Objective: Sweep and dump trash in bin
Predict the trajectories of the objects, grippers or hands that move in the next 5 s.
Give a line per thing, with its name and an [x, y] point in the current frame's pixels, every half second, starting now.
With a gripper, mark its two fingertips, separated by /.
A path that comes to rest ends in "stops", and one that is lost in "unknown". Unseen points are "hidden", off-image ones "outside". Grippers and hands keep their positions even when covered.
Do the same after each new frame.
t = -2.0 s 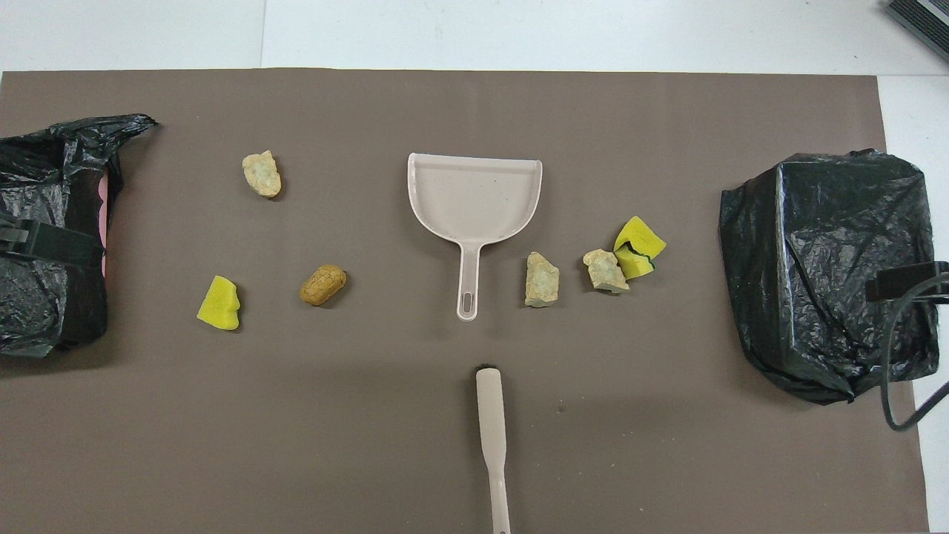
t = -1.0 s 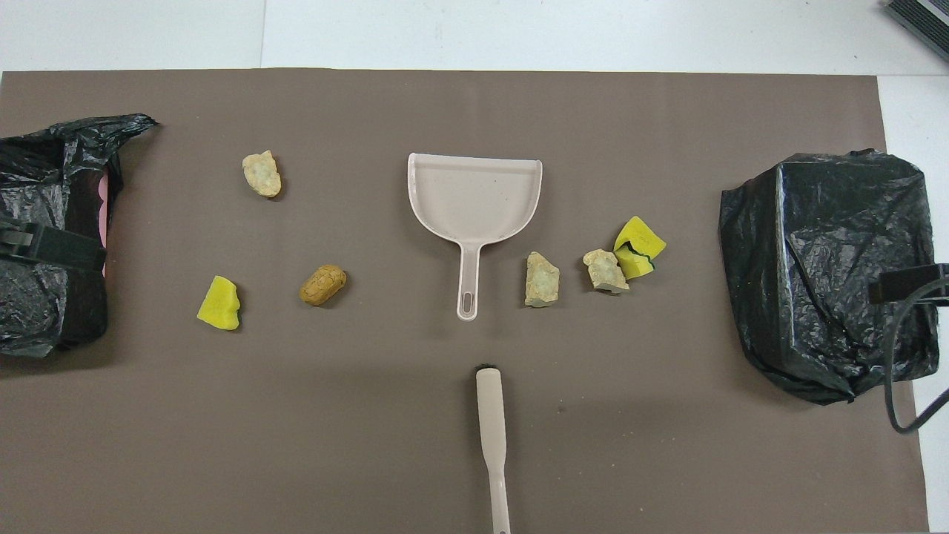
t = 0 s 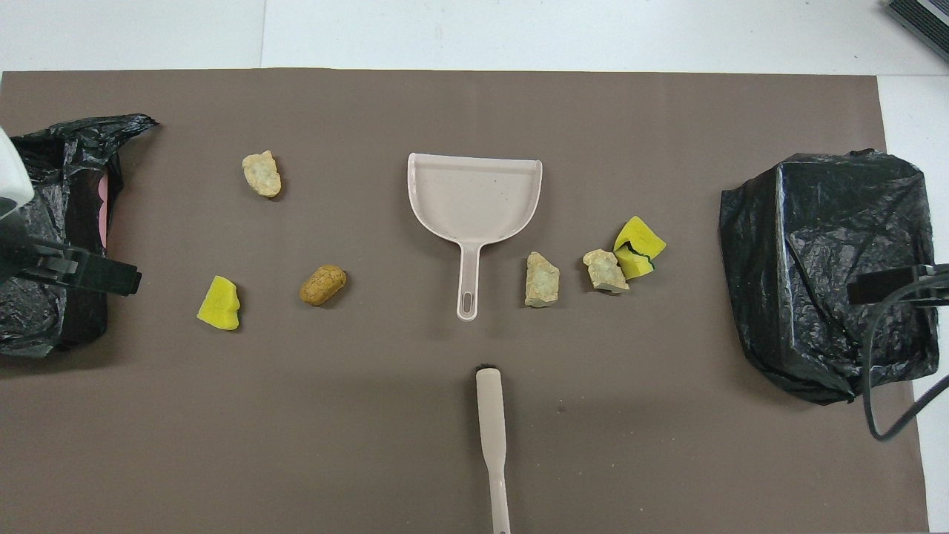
beige hand brush: [494, 449] [494, 449] [494, 449] [494, 449] [494, 449] [494, 449] [494, 449] [497, 449] [495, 445] [446, 418] [353, 357]
robot's left gripper: [131, 281]/[45, 264] [206, 296]/[124, 279] [324, 339]/[249, 323] [411, 384]/[340, 371] [482, 429]/[418, 419] [529, 486]/[470, 475] [529, 502]/[473, 492] [520, 510]/[482, 506] [512, 506]/[495, 505] [456, 483]/[438, 481] [361, 415]/[342, 416]
robot's right gripper: [940, 290]/[855, 291] outside/[886, 291] outside/[910, 288] outside/[886, 286] outside/[884, 303] outside/[876, 297] outside/[872, 299] outside/[871, 299] outside/[870, 300] outside/[868, 300] [937, 302]/[850, 300]

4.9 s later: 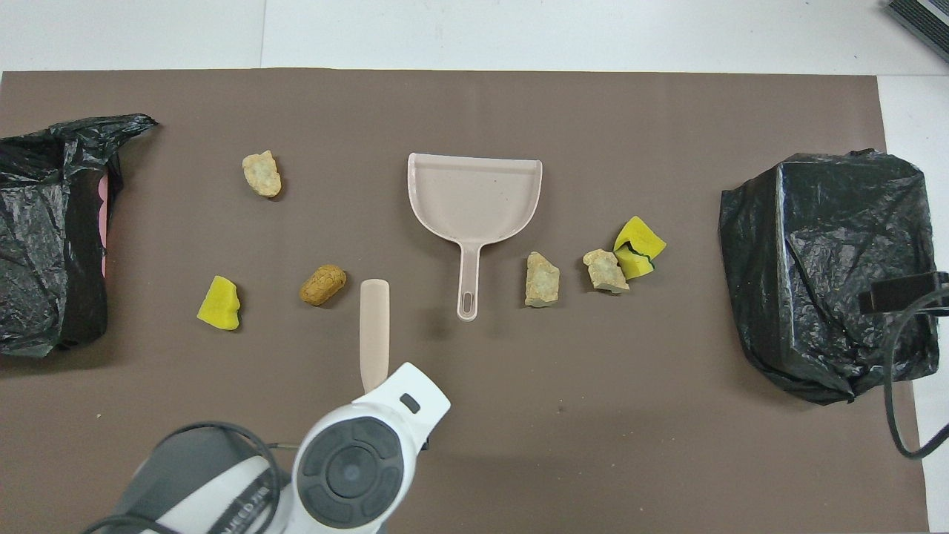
beige dustpan: [473, 211] [473, 211] [473, 211] [473, 211] [473, 211] [483, 212] [483, 207] [471, 229] [453, 270] [431, 297] [427, 298]
beige hand brush: [374, 374] [297, 309] [249, 238] [209, 184] [186, 175] [182, 205] [186, 239] [180, 269] [165, 304] [164, 336] [231, 320]
pale fried nugget: [262, 174] [262, 174] [262, 174] [262, 174] [262, 174] [272, 184] [286, 198] stops
yellow sponge piece: [220, 304] [220, 304] [220, 304] [220, 304] [220, 304] [220, 304] [220, 304] [220, 304] [220, 304] [220, 304] [262, 279]
robot's left gripper: [386, 434]/[367, 435] [302, 360]/[283, 360] [225, 286]/[207, 282] [185, 226]/[170, 218] [156, 219]/[144, 208] [148, 240]/[137, 229] [155, 285]/[145, 274] [149, 310]/[135, 301] [156, 350]/[138, 348] [173, 383]/[154, 387] [251, 364]/[234, 370]
robot's right gripper: outside/[866, 301] [786, 266]/[707, 262] [571, 251]/[511, 235] [490, 277]/[435, 262] [497, 282]/[444, 271] [481, 287]/[461, 284] [494, 277]/[474, 278] [530, 300]/[511, 312] [554, 296]/[547, 315] [513, 312]/[507, 331] [513, 311]/[507, 330]

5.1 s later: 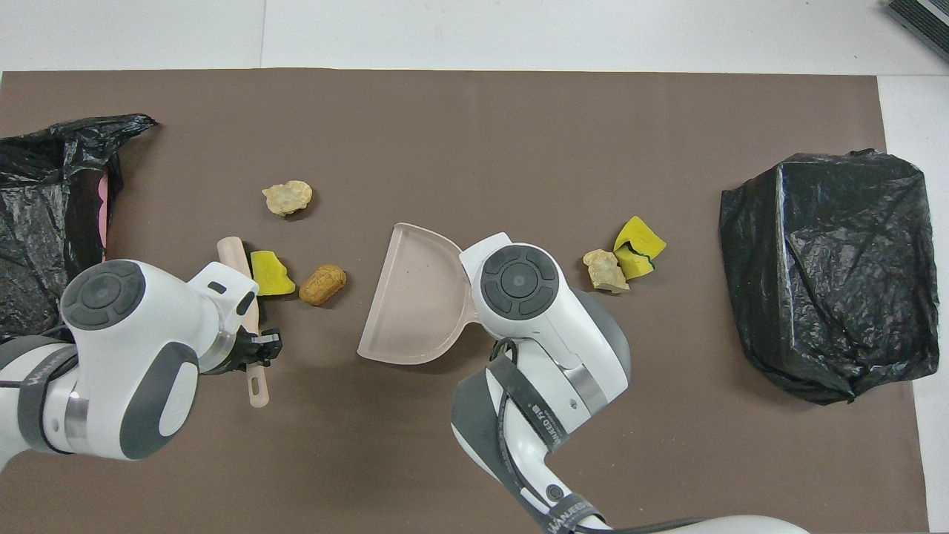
beige dustpan: [427, 298] [427, 298] [427, 298] [427, 298] [427, 298] [427, 298] [427, 298] [427, 298] [429, 297] [462, 273] [531, 221]
beige hand brush: [245, 316] [332, 327] [363, 317] [322, 266] [253, 207] [238, 210] [296, 258] [352, 292] [335, 306] [338, 347] [385, 422]
pale fried nugget: [288, 197] [288, 197] [288, 197] [288, 197] [288, 197] [298, 199] [347, 221] [409, 243] [428, 244] [463, 217] [534, 162]
yellow sponge piece: [271, 274] [362, 283] [390, 288] [390, 288] [390, 288] [390, 288] [390, 288] [393, 294] [395, 297] [427, 271] [492, 217]
brown nugget: [323, 285] [395, 308] [416, 318] [417, 319] [417, 319] [417, 319] [417, 319] [418, 326] [420, 331] [449, 307] [514, 258]
robot's left gripper: [266, 359]/[249, 364] [344, 373]/[327, 374] [373, 367]/[355, 367] [306, 311]/[289, 308] [226, 239]/[210, 233] [204, 249]/[190, 241] [267, 305]/[254, 297] [355, 342]/[340, 336] [332, 350]/[315, 346] [339, 389]/[320, 390] [395, 471]/[377, 473]
robot's right gripper: [513, 311]/[507, 330] [512, 312]/[507, 330] [513, 312]/[507, 330] [513, 312]/[507, 331] [512, 313]/[507, 331] [512, 313]/[507, 331] [513, 313]/[507, 332] [513, 314]/[507, 333] [513, 314]/[507, 333] [534, 300]/[527, 319] [622, 254]/[612, 275]

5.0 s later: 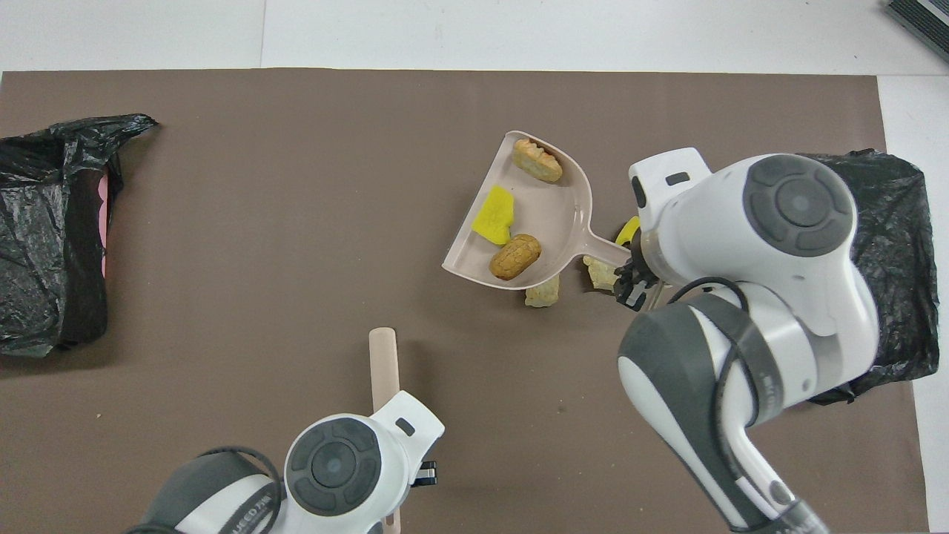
beige dustpan: [534, 220] [702, 187] [871, 213] [910, 251] [926, 272] [924, 279] [917, 287] [829, 275] [705, 222] [607, 181] [542, 168]
beige hand brush: [387, 424] [419, 454] [421, 454] stops
pale fried nugget: [537, 160] [706, 127] [877, 154] [893, 197] [860, 225] [819, 222] [817, 217] hidden hidden [817, 217] [817, 217]
yellow sponge piece: [494, 215] [656, 185] [831, 213] [864, 252] [861, 272] [845, 277] [839, 276] hidden hidden [859, 273] [859, 273]
brown nugget: [516, 257] [677, 231] [853, 259] [881, 299] [871, 321] [852, 328] [851, 328] [851, 328] hidden hidden [851, 328]
robot's left gripper: [397, 473]/[379, 475] [434, 504]/[417, 507] [433, 506]/[417, 508] [437, 506]/[411, 507] [463, 482]/[403, 478] [368, 366]/[304, 358] [257, 265]/[189, 252] [130, 234]/[46, 216] [107, 242]/[22, 224] [106, 249]/[21, 231] [124, 251]/[40, 231]
robot's right gripper: [625, 253]/[615, 273] [817, 227]/[805, 248] outside outside outside outside outside outside [827, 256]/[810, 280] [663, 246]/[641, 260] [562, 241]/[539, 245]

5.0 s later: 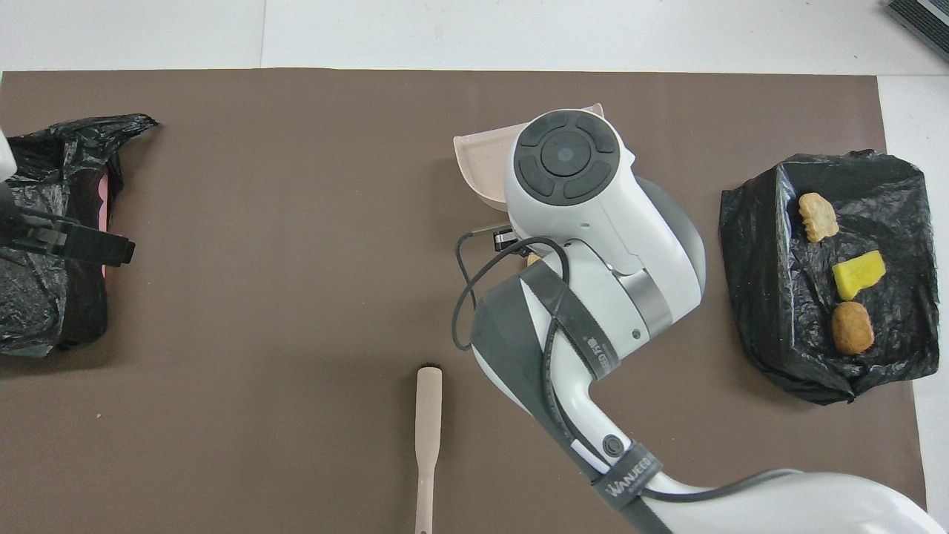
beige dustpan: [540, 168] [474, 181] [431, 184] stops
beige hand brush: [427, 449] [427, 449] [427, 449] [427, 449] [427, 449] [427, 449] [427, 449] [427, 449] [427, 449] [436, 441] [501, 406]
robot's left gripper: [124, 251]/[40, 231] [123, 251]/[38, 231] [122, 251]/[38, 231] [136, 221]/[57, 204] [167, 201]/[91, 183] [264, 181]/[194, 164] [365, 191]/[303, 180] [430, 224]/[374, 218] [444, 235]/[393, 233] [439, 246]/[414, 244] [423, 245]/[405, 242]
robot's right gripper: [559, 241]/[537, 244] [477, 240]/[456, 239] [437, 246]/[417, 245] [436, 252]/[415, 251] [455, 269]/[395, 269] [476, 363]/[404, 368] [464, 490]/[400, 493] [465, 516]/[408, 519] [447, 511]/[414, 512] [436, 505]/[420, 505] [507, 475]/[490, 475]

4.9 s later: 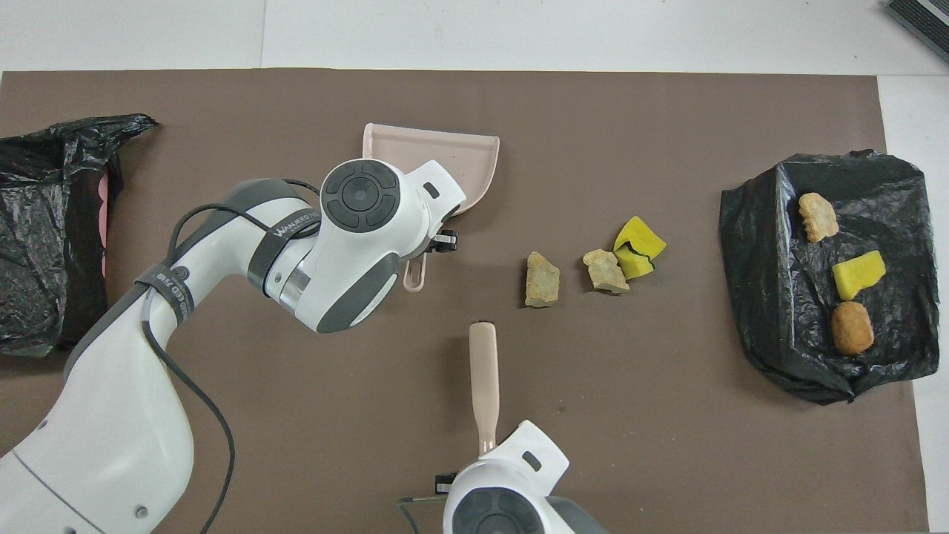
beige dustpan: [429, 185] [417, 203] [412, 231] [423, 264] [437, 286] [443, 297] [443, 297] [431, 298] [410, 292] [343, 268] [210, 237]
beige hand brush: [486, 412] [607, 358] [696, 298] [710, 273] [664, 293] [568, 329] [483, 342] [502, 330] [511, 358] [471, 418] [469, 438]
beige wedge-shaped food scrap: [541, 280] [541, 280] [541, 280] [541, 280] [541, 280] [485, 299] [430, 327] [428, 316] [402, 309] [335, 289] [208, 264]
beige lumpy food scrap: [605, 271] [605, 271] [605, 271] [605, 271] [586, 279] [516, 311] [455, 327] [462, 299] [438, 294] [374, 271] [245, 238]
yellow and green sponge scrap: [638, 248] [638, 248] [638, 248] [638, 248] [609, 256] [535, 284] [448, 289] [446, 256] [428, 248] [365, 223] [225, 188]
robot's left gripper: [428, 244]/[410, 243] [371, 253]/[355, 243] [344, 270]/[335, 253] [351, 296]/[345, 278] [363, 317]/[359, 299] [366, 326]/[362, 308] [364, 328]/[360, 310] [353, 317]/[351, 299] [330, 302]/[330, 284] [247, 271]/[248, 252] [96, 261]/[93, 240]
robot's right gripper: [494, 476]/[477, 476] [627, 425]/[609, 427] [738, 338]/[721, 345] [746, 309]/[731, 316] [691, 340]/[676, 344] [583, 381]/[568, 383] [491, 402]/[475, 403] [520, 398]/[502, 399] [537, 422]/[518, 424] [478, 492]/[461, 492] [467, 508]/[451, 508]

